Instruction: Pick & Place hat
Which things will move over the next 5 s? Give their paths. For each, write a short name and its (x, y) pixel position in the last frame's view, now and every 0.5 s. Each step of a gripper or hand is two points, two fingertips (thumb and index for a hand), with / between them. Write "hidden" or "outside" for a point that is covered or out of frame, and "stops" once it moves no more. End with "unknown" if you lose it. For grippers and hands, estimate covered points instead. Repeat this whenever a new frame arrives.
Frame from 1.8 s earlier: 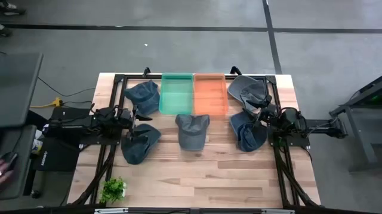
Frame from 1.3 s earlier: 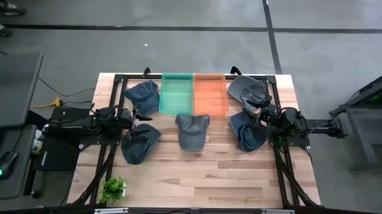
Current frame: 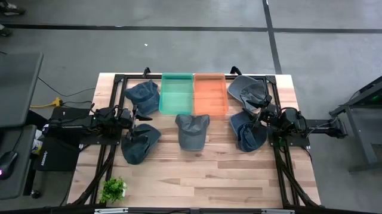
robot's right gripper: (243, 108)/(246, 101) (243, 108)/(246, 101) (243, 108)/(246, 101) (243, 108)/(246, 101) (242, 109)/(246, 101) (243, 109)/(244, 104) (243, 112)/(244, 106) (244, 106)/(248, 101) (245, 101)/(251, 97) (246, 105)/(252, 102) (245, 110)/(251, 106)

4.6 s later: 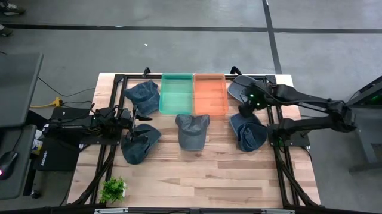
hand on the left: outside outside outside outside outside outside (253, 213)/(250, 210) (259, 213)/(257, 207) stops

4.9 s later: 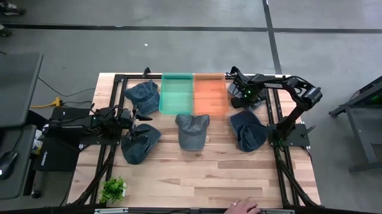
grey baseball cap: (248, 93) (248, 92) (248, 92) (249, 91) (251, 88) (251, 86) (247, 88) (240, 88) (227, 87) (212, 86) (210, 85)
hand on the left: (260, 210)/(257, 204) (262, 211)/(258, 205) (262, 212)/(261, 207) (264, 213)/(265, 209) outside outside outside outside outside outside outside
robot's right gripper: (243, 109)/(247, 108) (245, 108)/(246, 108) (245, 108)/(246, 107) (247, 105)/(247, 105) (248, 101)/(249, 101) (247, 99)/(248, 99) (245, 103)/(245, 103) (238, 108)/(238, 108) (233, 98)/(233, 97) (227, 87)/(227, 87) (223, 77)/(223, 77)

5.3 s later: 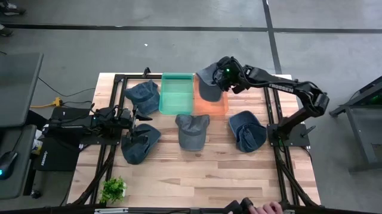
grey baseball cap: (211, 82) (204, 88) (205, 89) (207, 90) (209, 92) stops
hand on the left: outside (234, 213)/(231, 210) (245, 213)/(245, 209) (246, 210)/(243, 203) (247, 210)/(244, 202) (247, 210)/(242, 203) (248, 212)/(243, 204) (251, 213)/(249, 208) (256, 213)/(259, 208) (265, 209)/(268, 194) (264, 207)/(266, 190)
hand on the right: (251, 213)/(250, 207) (245, 213)/(242, 207) (248, 211)/(241, 202) (248, 208)/(242, 198) (250, 207)/(244, 194) (252, 207)/(248, 192) (257, 208)/(254, 191) outside outside outside outside
robot's right gripper: (223, 74)/(223, 74) (216, 79)/(216, 79) (217, 80)/(216, 80) (219, 82)/(219, 82) (221, 83)/(220, 80) (224, 82)/(222, 76) (228, 79)/(227, 69) (231, 87)/(234, 79) (235, 86)/(235, 86) (235, 83)/(236, 83) (228, 81)/(228, 81)

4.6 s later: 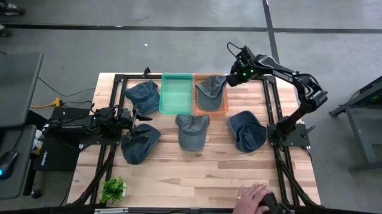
hand on the left: (267, 209)/(270, 191) (263, 207)/(265, 190) (258, 205)/(260, 188) (254, 204)/(255, 187) (250, 205)/(251, 189) (246, 206)/(248, 190) (251, 207)/(253, 191) (260, 212)/(253, 204) outside outside outside
robot's right gripper: (235, 82)/(235, 82) (227, 80)/(227, 80) (222, 82)/(222, 82) (221, 79)/(221, 79) (217, 84)/(217, 84) (220, 84)/(220, 84) (222, 79)/(222, 79) (218, 82)/(218, 82) (222, 102)/(222, 102) (226, 124)/(226, 124) (234, 129)/(234, 129)

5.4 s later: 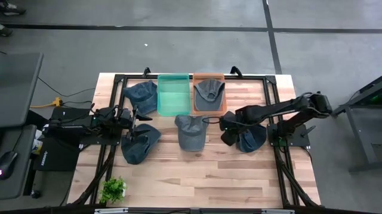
dark blue baseball cap: (248, 131) (248, 131) (248, 131) (248, 131) (249, 131) (251, 131) (251, 131) (251, 131) (251, 130) (251, 128) (250, 123)
robot's left gripper: (152, 120)/(150, 131) (152, 120)/(150, 130) (152, 120)/(150, 130) (152, 120)/(150, 130) (152, 120)/(150, 130) (152, 120)/(150, 130) (152, 116)/(151, 126) (152, 115)/(150, 124) (152, 117)/(150, 125) (152, 117)/(150, 125) (152, 115)/(151, 121)
robot's right gripper: (231, 135)/(235, 130) (227, 134)/(236, 126) (229, 132)/(238, 125) (232, 132)/(241, 125) (235, 131)/(239, 129) (237, 130)/(237, 130) (237, 131)/(237, 131) (237, 131)/(237, 131) (238, 130)/(238, 129) (239, 130)/(240, 129) (240, 127)/(240, 127)

